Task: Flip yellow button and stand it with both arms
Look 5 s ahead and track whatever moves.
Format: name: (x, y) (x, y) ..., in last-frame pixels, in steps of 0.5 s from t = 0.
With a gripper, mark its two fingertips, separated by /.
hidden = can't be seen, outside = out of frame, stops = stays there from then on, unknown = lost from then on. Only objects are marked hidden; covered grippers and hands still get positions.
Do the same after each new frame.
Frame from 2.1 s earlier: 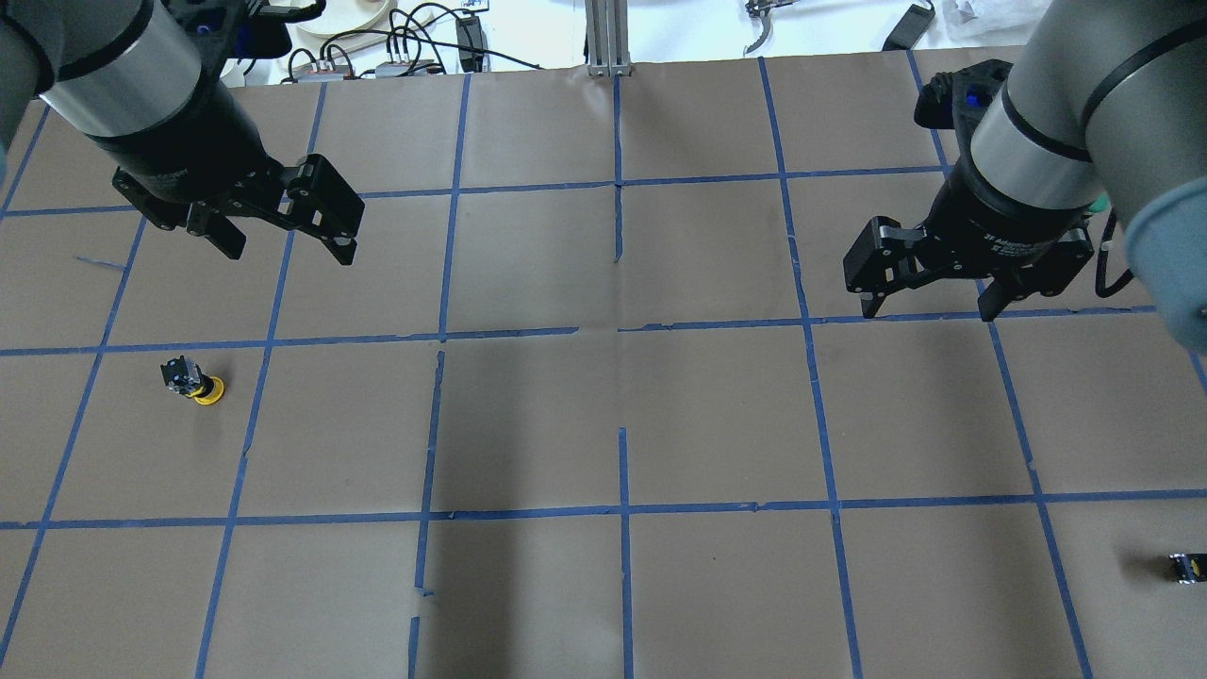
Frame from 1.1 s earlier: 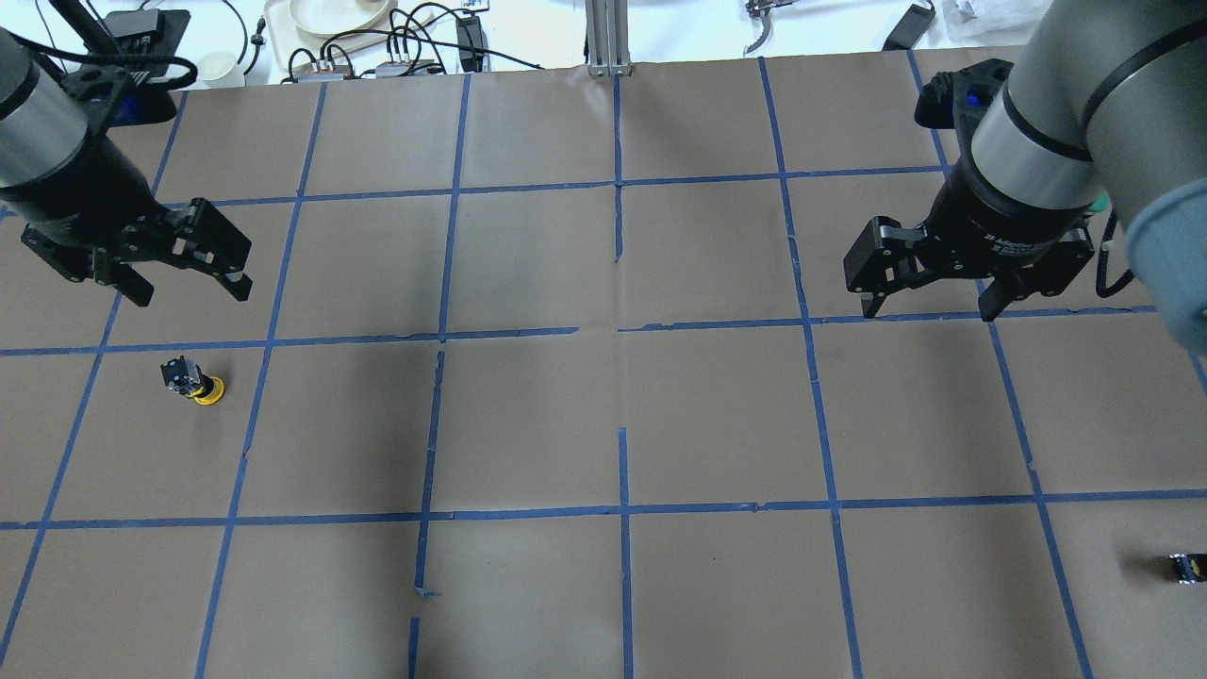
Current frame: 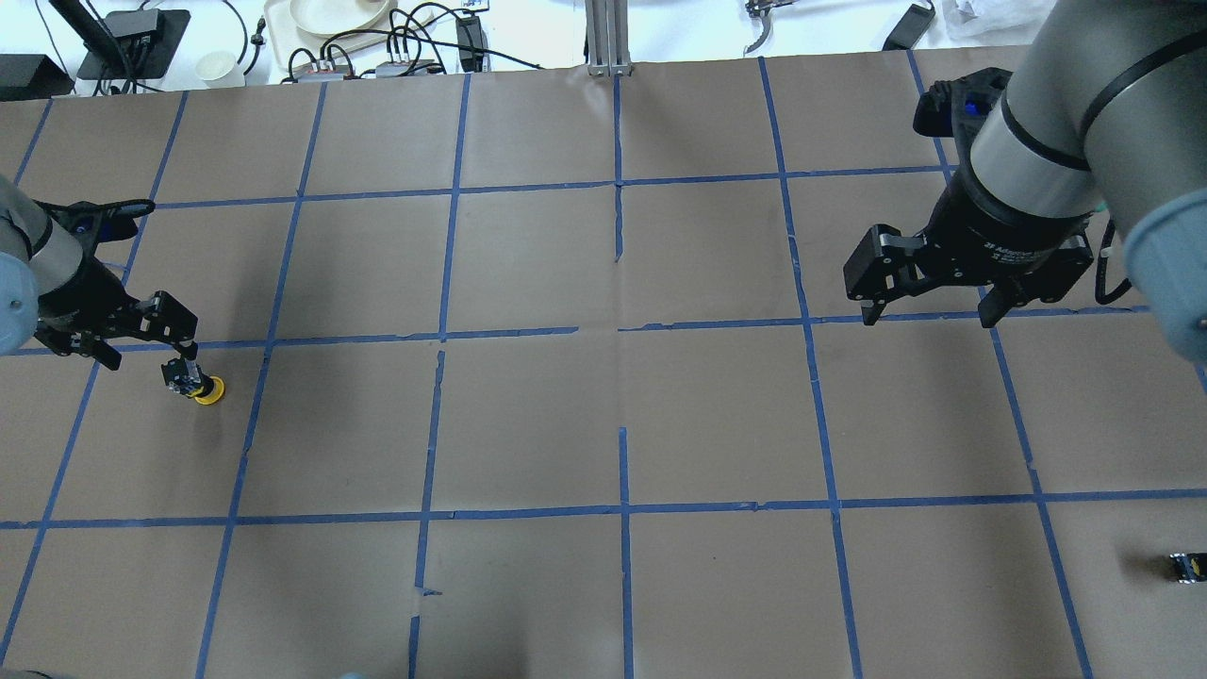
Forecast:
yellow push button: (192, 383) (192, 383) (192, 383) (192, 383) (192, 383) (245, 368) (335, 341) (464, 302) (565, 251) (630, 206) (665, 187)
robot's left gripper: (120, 363)/(191, 354) (122, 380)/(191, 370) (136, 378)/(196, 367) (149, 378)/(199, 368) (159, 378)/(192, 371) (187, 359)/(210, 353) (293, 336)/(309, 326) (436, 305)/(444, 290) (562, 263)/(563, 244) (614, 219)/(607, 196) (638, 209)/(629, 185)
robot's right gripper: (872, 316)/(983, 319) (872, 330)/(982, 333) (870, 332)/(979, 335) (870, 329)/(979, 332) (866, 328)/(974, 336) (865, 315)/(972, 331) (864, 316)/(972, 332) (870, 334)/(979, 351) (874, 336)/(983, 354) (882, 265)/(983, 304) (823, 180)/(903, 250)

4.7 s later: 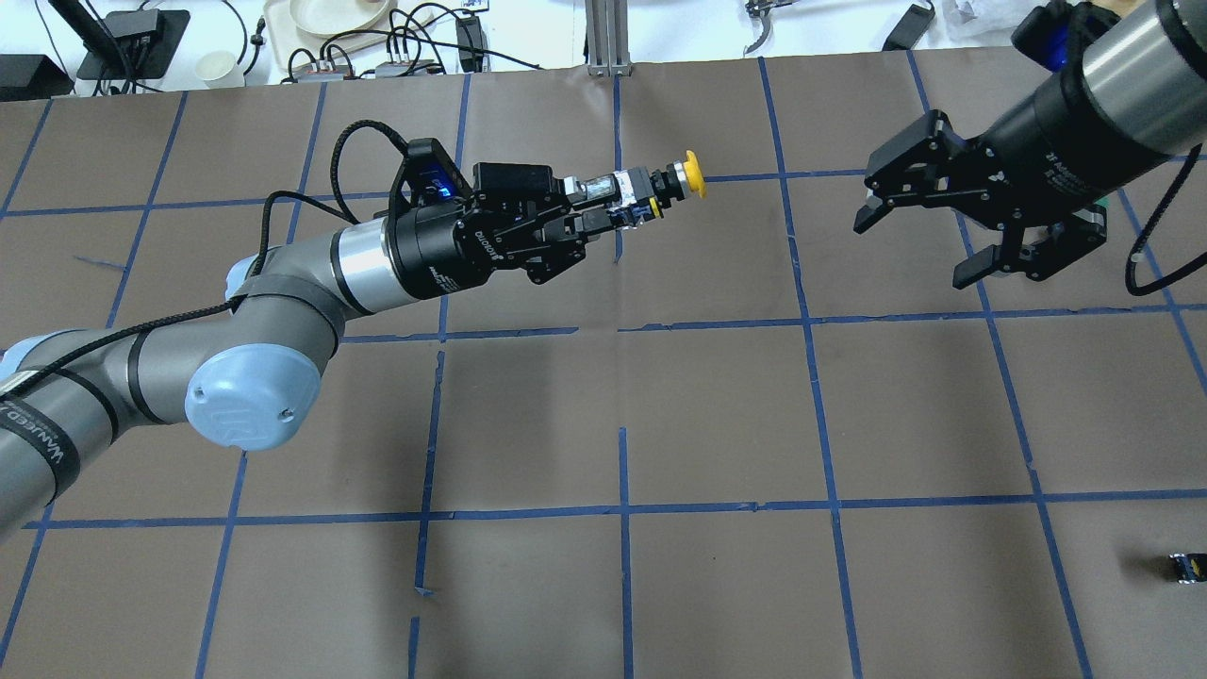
yellow push button: (656, 189) (671, 186) (687, 183) (695, 181) (697, 181) (698, 181) (698, 181) (710, 180) (724, 179) (802, 206) (941, 287)
robot's left gripper: (629, 212)/(620, 188) (641, 209)/(632, 185) (659, 209)/(649, 185) (671, 204)/(661, 179) (672, 205)/(662, 180) (672, 206)/(662, 181) (672, 207)/(662, 183) (672, 214)/(657, 177) (664, 229)/(647, 152) (626, 232)/(654, 161) (565, 274)/(621, 225)
robot's right gripper: (862, 227)/(955, 278) (793, 149)/(863, 234) (744, 134)/(794, 234) (728, 121)/(767, 231) (723, 100)/(757, 213) (719, 117)/(747, 207) (718, 140)/(733, 190) (720, 140)/(735, 190) (748, 133)/(764, 181) (865, 171)/(888, 206) (974, 281)/(1008, 288)

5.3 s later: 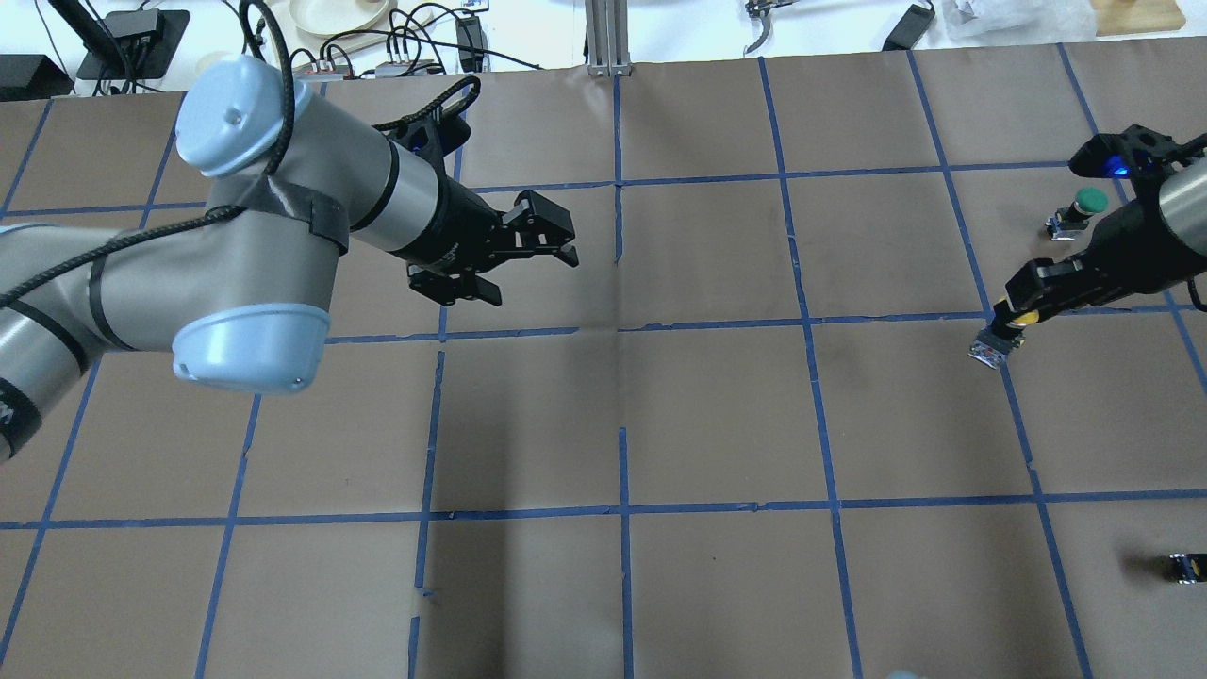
yellow push button: (1001, 336) (1082, 372) (1120, 384) stops
robot's left gripper: (504, 296)/(573, 259) (357, 275)/(450, 262) (320, 254)/(418, 252) (316, 231)/(413, 231) stops
robot's right gripper: (1010, 311)/(1042, 309) (1101, 361)/(1126, 347) (1148, 381)/(1168, 363) (1149, 376)/(1168, 358) (1164, 363)/outside (1109, 341)/(1181, 317) (980, 336)/(1062, 323) (917, 308)/(1008, 300) (854, 289)/(956, 282) (864, 275)/(984, 271) (870, 284)/(991, 287)

